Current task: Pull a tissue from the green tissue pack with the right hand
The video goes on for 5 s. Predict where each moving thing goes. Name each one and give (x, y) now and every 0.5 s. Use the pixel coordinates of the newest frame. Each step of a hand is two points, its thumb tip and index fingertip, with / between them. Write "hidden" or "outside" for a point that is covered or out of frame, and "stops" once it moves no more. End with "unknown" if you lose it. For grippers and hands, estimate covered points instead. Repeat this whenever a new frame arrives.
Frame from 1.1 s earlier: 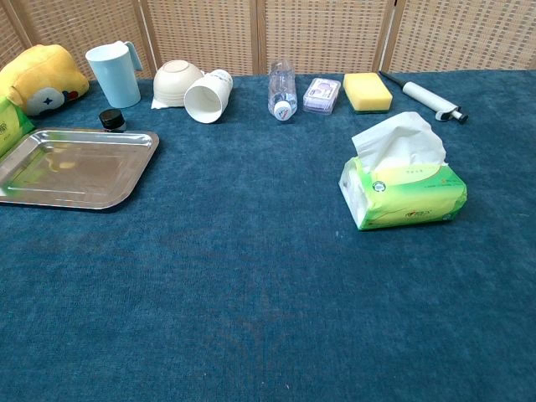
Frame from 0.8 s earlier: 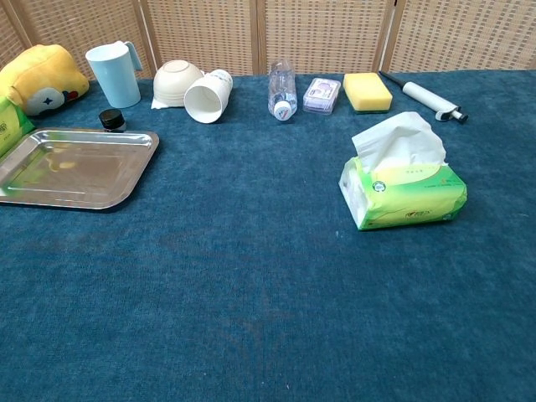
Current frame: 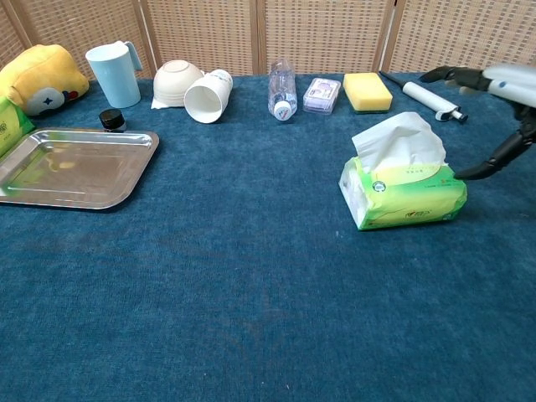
green tissue pack: (404, 193) (404, 193) (404, 193) (388, 176) (380, 155) (387, 162) (356, 202) (351, 215) stops
white tissue sheet: (399, 142) (398, 143) (404, 141) (417, 93) (424, 63) (426, 67) (418, 69) (410, 114) (403, 193) (397, 233) (416, 296)
five-fingered robot hand: (455, 176)/(420, 79) (420, 152)/(394, 102) (410, 134)/(415, 118) (430, 86)/(429, 71) outside (442, 11)/(446, 1) (441, 15)/(452, 9) (446, 98)/(451, 85) (453, 224)/(443, 204) (441, 282)/(439, 266) (468, 256)/(429, 239)

